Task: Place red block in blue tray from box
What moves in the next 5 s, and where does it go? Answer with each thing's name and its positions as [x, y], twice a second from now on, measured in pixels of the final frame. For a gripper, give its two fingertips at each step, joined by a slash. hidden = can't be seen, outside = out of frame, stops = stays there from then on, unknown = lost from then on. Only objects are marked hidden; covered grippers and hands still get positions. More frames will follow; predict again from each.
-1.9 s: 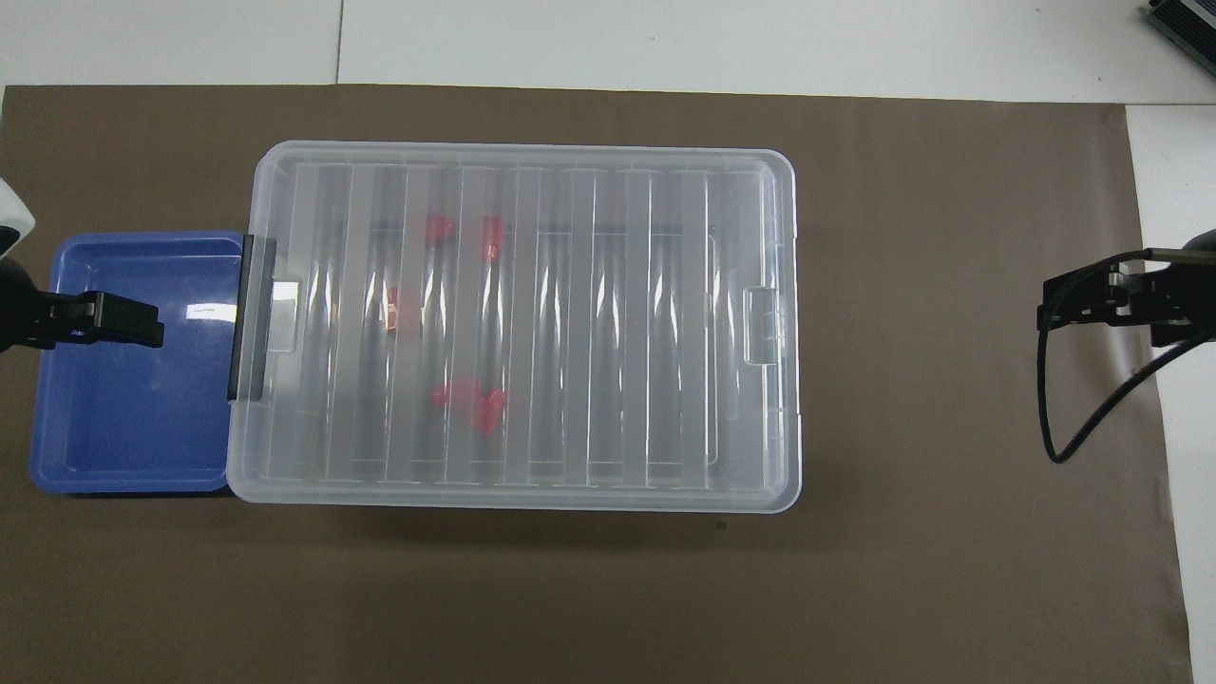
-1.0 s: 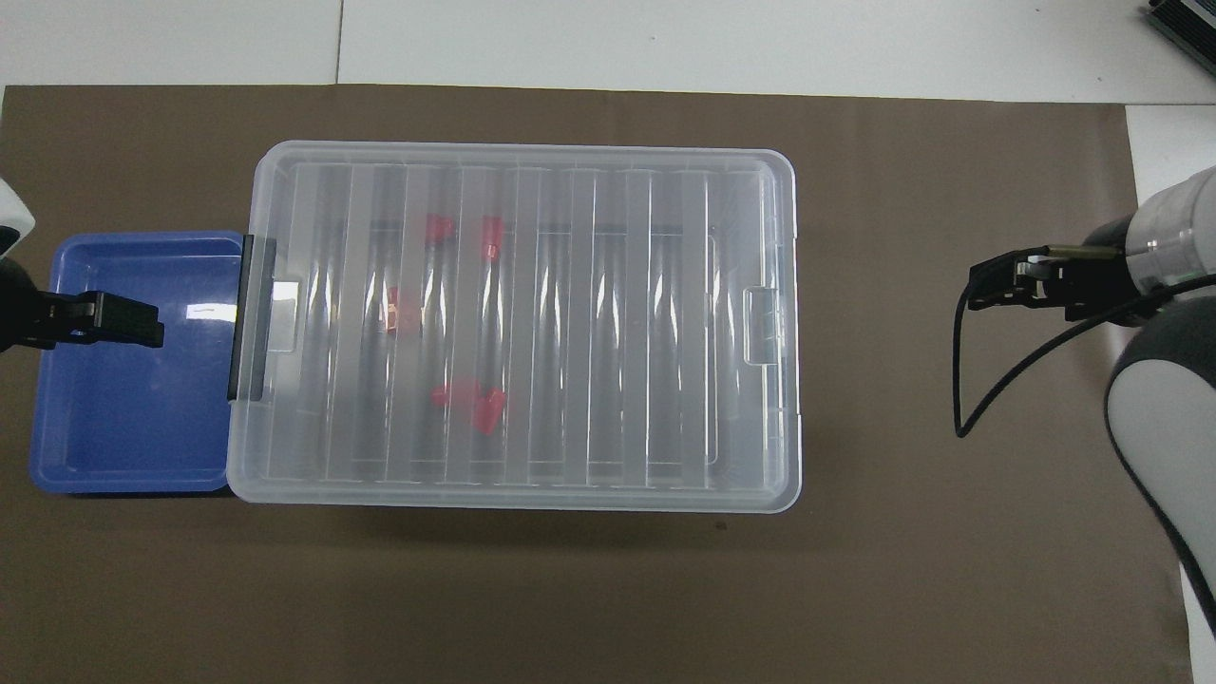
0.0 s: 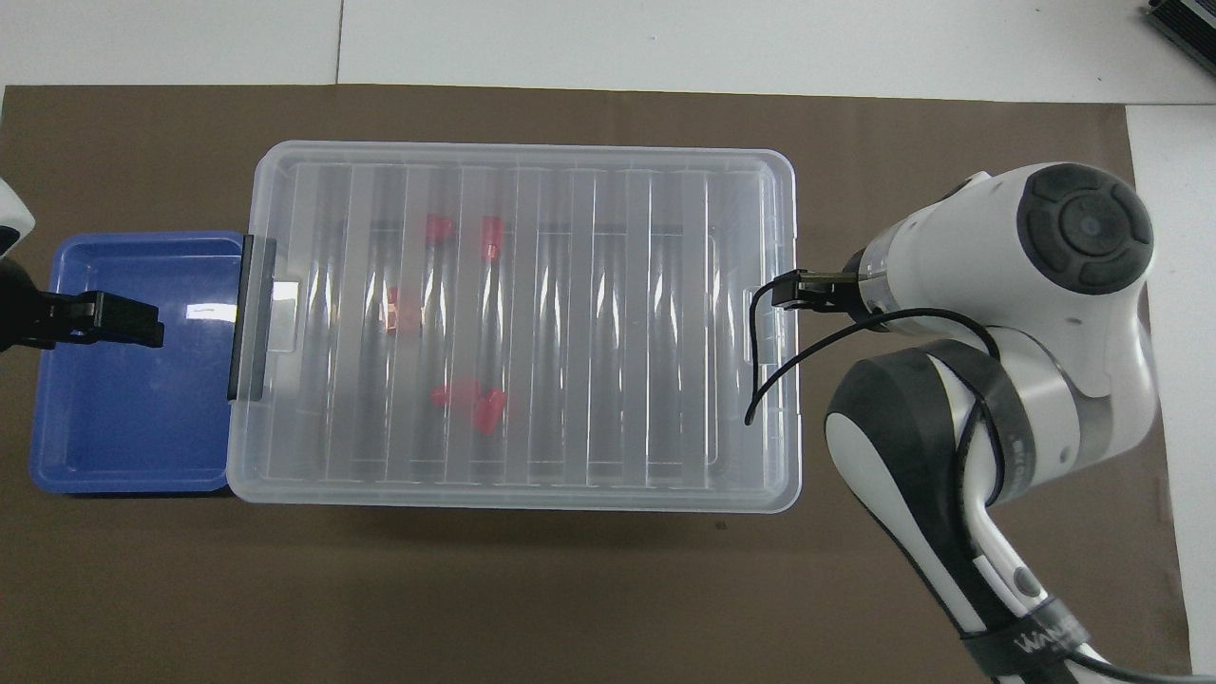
clear plastic lid: [521, 325] [521, 325] [539, 325] [592, 323] [658, 323] [713, 325] [741, 329] stops
robot's left gripper: [152, 333]/[51, 336] [152, 333]/[51, 336] [152, 333]/[51, 336] [153, 333]/[51, 336] [234, 292]/[137, 328] [324, 284]/[236, 319] [401, 292]/[326, 313] [414, 301]/[344, 314] [421, 305]/[354, 316] [422, 310]/[357, 321] [405, 314]/[380, 319]
robot's right gripper: [871, 306]/[793, 300] [849, 319]/[772, 314] [852, 322]/[775, 317] [911, 314]/[834, 313] [1000, 306]/[922, 312] [1033, 307]/[956, 315] [1069, 308]/[993, 319] [1073, 303]/[996, 314] [1072, 315]/[982, 313] [1085, 333]/[985, 332] [1125, 322]/[1018, 318]

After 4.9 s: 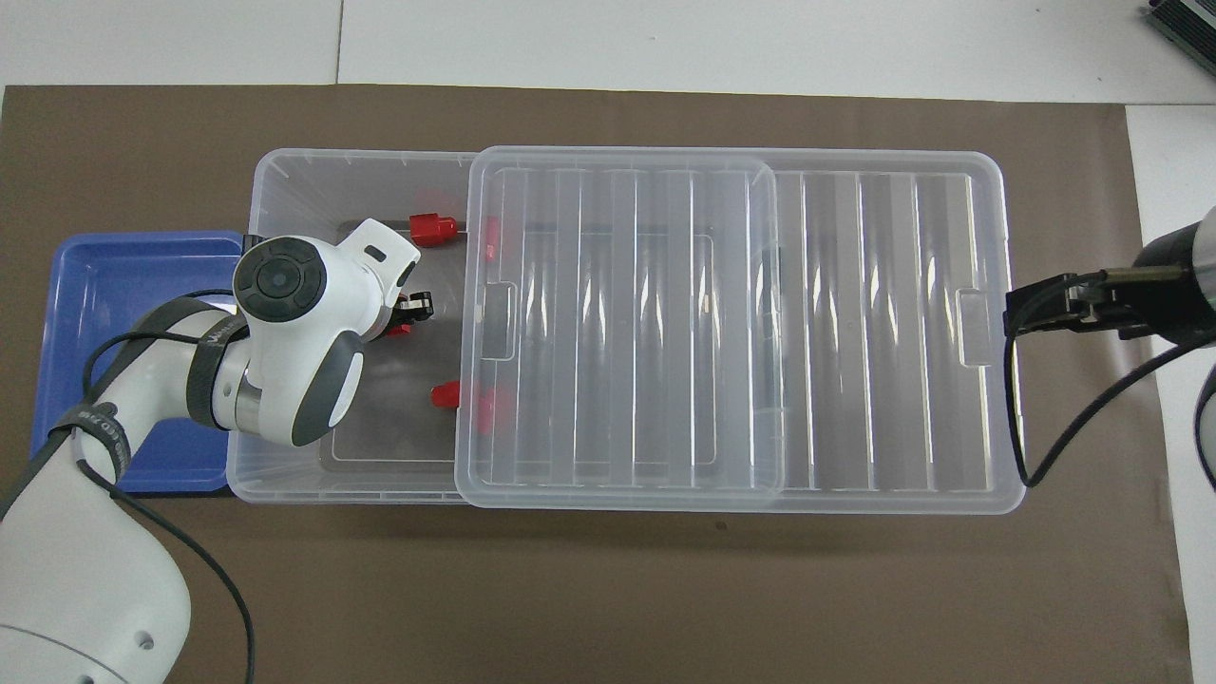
red block: [393, 312] [373, 308] [340, 305] [245, 301] [88, 298] [25, 295] [102, 314] [163, 333] [184, 340] stops
robot's left gripper: [409, 313]/[376, 319] [400, 316]/[376, 320] [359, 305]/[330, 311] [289, 300]/[255, 305] [91, 309]/[55, 306] [37, 306]/[4, 299] [117, 322]/[88, 316] [174, 342]/[149, 340] [198, 345]/[173, 344] [205, 346]/[181, 345] [208, 344]/[184, 344]
robot's right gripper: [1120, 326]/[1013, 324] [1131, 321]/[1025, 316] [1137, 335]/[1031, 329] [1140, 338]/[1034, 331] [1140, 338]/[1034, 331] [1142, 331]/[1035, 325] [1156, 332]/[1050, 323] [1125, 327]/[1057, 320] [1058, 293]/[1057, 293] [1037, 299]/[1037, 299] [1025, 299]/[1025, 299]

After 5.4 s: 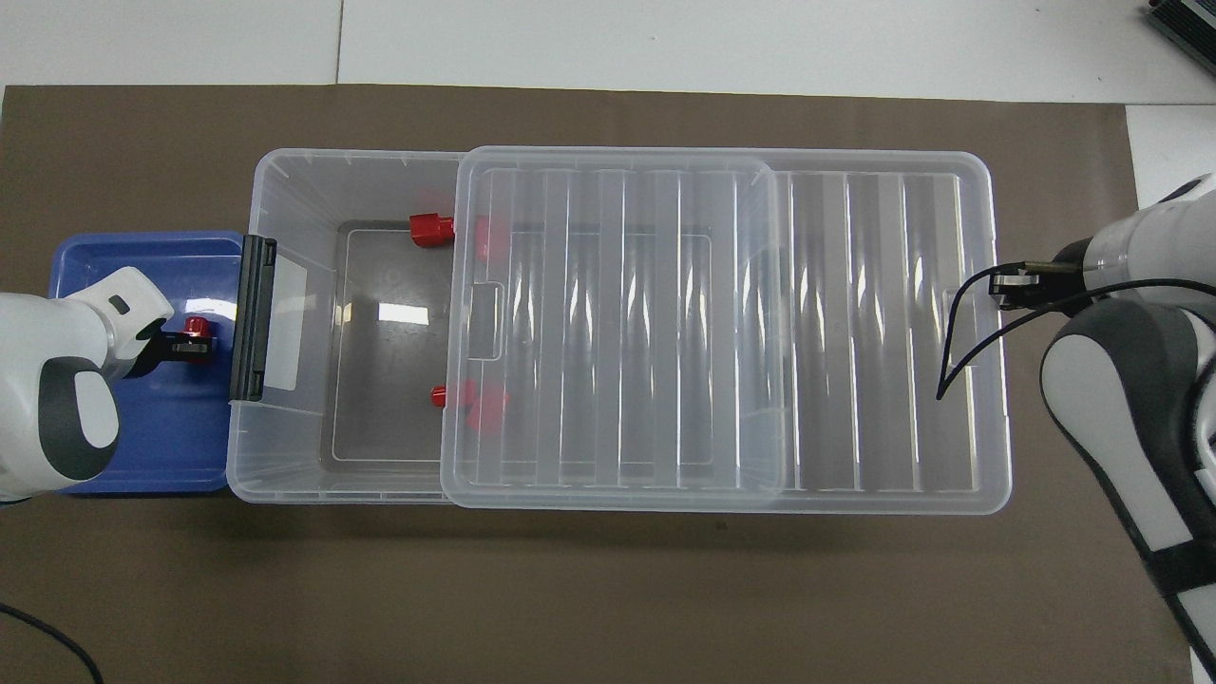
clear plastic lid: [726, 329] [671, 328] [619, 327] [582, 326] [552, 325] [533, 325] stops
robot's left gripper: [208, 344]/[183, 343] [226, 347]/[160, 344] [224, 343]/[157, 340] [193, 322]/[121, 317] [167, 294]/[88, 285] [132, 297]/[46, 287] [133, 294]/[44, 281] [166, 319]/[69, 300] [217, 330]/[119, 319] [203, 323]/[100, 318] [195, 323]/[93, 318]
robot's right gripper: [1003, 299]/[1002, 299] [943, 305]/[942, 305] [900, 315]/[899, 315] [863, 326]/[862, 326] [837, 338]/[836, 338] [817, 345]/[817, 345] [816, 345]/[815, 345] [874, 324]/[856, 326] [1041, 309]/[956, 301] [1153, 309]/[1052, 296] [1180, 318]/[1073, 304]

